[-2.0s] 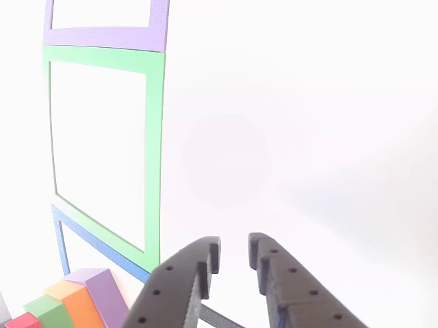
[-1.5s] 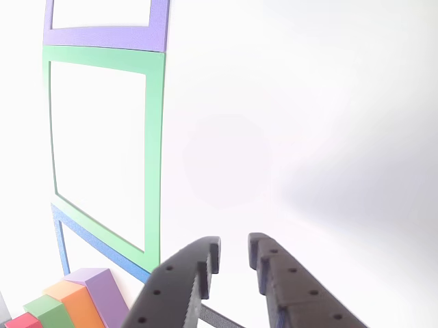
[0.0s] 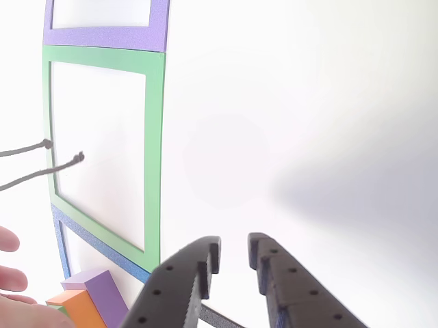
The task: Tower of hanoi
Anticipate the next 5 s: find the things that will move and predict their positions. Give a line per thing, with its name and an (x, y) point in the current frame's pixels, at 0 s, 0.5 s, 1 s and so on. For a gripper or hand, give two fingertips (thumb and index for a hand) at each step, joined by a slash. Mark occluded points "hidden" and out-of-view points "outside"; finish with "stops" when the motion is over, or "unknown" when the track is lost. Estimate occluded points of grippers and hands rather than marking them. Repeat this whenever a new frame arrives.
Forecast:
green block: (53, 324) (53, 324) (53, 324) (53, 324) (51, 324) (47, 317) (31, 285) (14, 253) (1, 227) hidden hidden
orange block: (76, 314) (76, 314) (76, 314) (76, 314) (75, 313) (70, 306) (53, 273) (35, 240) (21, 187) (25, 53) hidden
purple block: (96, 302) (96, 302) (96, 302) (96, 302) (96, 302) (94, 295) (80, 262) (66, 229) (56, 177) (60, 51) hidden
human hand: (71, 325)/(34, 303) (52, 327)/(23, 315) (51, 327)/(16, 312) (89, 327)/(49, 301) (88, 327)/(48, 301) (86, 317)/(45, 291) (80, 275)/(32, 240) (74, 233)/(19, 189) (69, 199)/(8, 149) outside outside

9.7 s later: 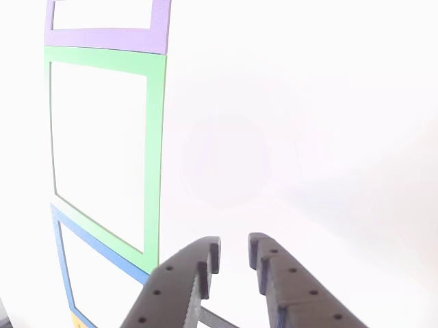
red cube: hidden hidden (322, 4) (209, 205) (161, 186) (127, 237) (129, 275) (160, 275) (192, 275) (210, 283) (210, 267)
green block: hidden hidden (331, 19) (211, 217) (164, 201) (133, 254) (138, 294) (166, 297) (194, 300) (210, 308) (210, 294)
orange block: hidden hidden (339, 38) (211, 228) (166, 215) (138, 268) (144, 311) (169, 316) (195, 320) (209, 326) (210, 314)
purple block: hidden hidden (347, 52) (211, 236) (167, 225) (142, 280) (149, 325) (172, 327) (195, 327) (208, 327) (210, 325)
robot gripper: (214, 238)/(255, 235) (214, 238)/(255, 235) (214, 238)/(255, 235) (214, 238)/(255, 235) (77, 243)/(255, 235) (13, 257)/(255, 235) (32, 251)/(255, 235) (33, 251)/(255, 235) (35, 251)/(255, 235) (50, 247)/(255, 235) (70, 243)/(255, 235)

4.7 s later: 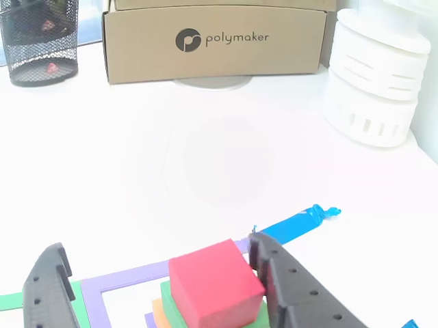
red cube: (216, 288) (205, 253) (201, 251) (209, 255) (217, 258) stops
green block: (216, 312) (207, 282) (203, 281) (210, 286) (216, 291) (241, 312) (257, 268) (283, 207) (318, 178) (368, 181) (418, 185)
orange block: (214, 327) (207, 305) (205, 304) (212, 309) (219, 314) (246, 327) (258, 285) (279, 219) (314, 191) (365, 201) (417, 212)
purple block: (213, 327) (207, 323) (205, 323) (212, 325) (220, 327) (248, 327) (257, 298) (275, 229) (307, 202) (354, 218) (402, 234)
robot gripper: (57, 245)/(255, 235) (78, 242)/(255, 235) (99, 239)/(255, 235) (136, 238)/(256, 235) (172, 236)/(258, 235) stops

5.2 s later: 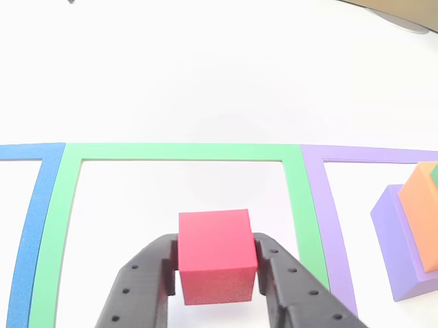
red cube: (217, 257) (217, 258) (217, 259) (153, 301) (126, 257) (106, 209) (61, 228) (1, 284) hidden hidden hidden
green block: (437, 186) hidden hidden (393, 234) (328, 193) (237, 152) (167, 155) (114, 184) (134, 230) (156, 260) (178, 280)
orange block: (437, 216) (437, 222) (437, 219) (383, 256) (317, 213) (235, 164) (171, 167) (122, 200) (142, 251) (161, 284) (181, 305)
purple block: (421, 241) (437, 246) (437, 243) (371, 276) (307, 227) (232, 174) (173, 177) (128, 213) (147, 268) (165, 303) (182, 325)
robot gripper: (172, 236)/(258, 235) (172, 236)/(258, 235) (94, 240)/(257, 235) (117, 238)/(255, 235) (187, 238)/(255, 235) (214, 238)/(255, 235) (154, 241)/(255, 235) (55, 245)/(255, 235) stops

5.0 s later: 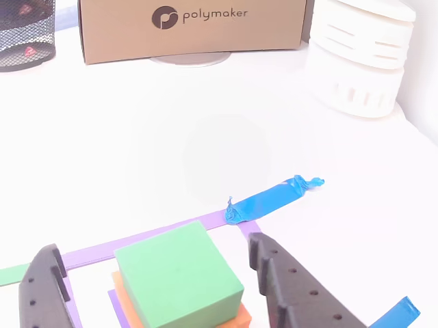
red cube: hidden hidden hidden hidden hidden hidden (53, 327) (166, 215) (242, 172) (297, 209) (361, 295)
green block: (178, 280) (184, 271) (189, 264) (196, 254) (204, 243) stops
orange block: (181, 305) (186, 296) (190, 290) (198, 285) (207, 281) (230, 299) (225, 286) (287, 196) (353, 172) (414, 198) hidden
purple block: (182, 325) (188, 316) (191, 311) (199, 307) (207, 303) (230, 320) (226, 301) (286, 206) (348, 182) (405, 208) hidden
robot gripper: (53, 247)/(255, 235) (53, 247)/(255, 235) (85, 241)/(255, 235) (114, 238)/(258, 235) (144, 236)/(261, 235) stops

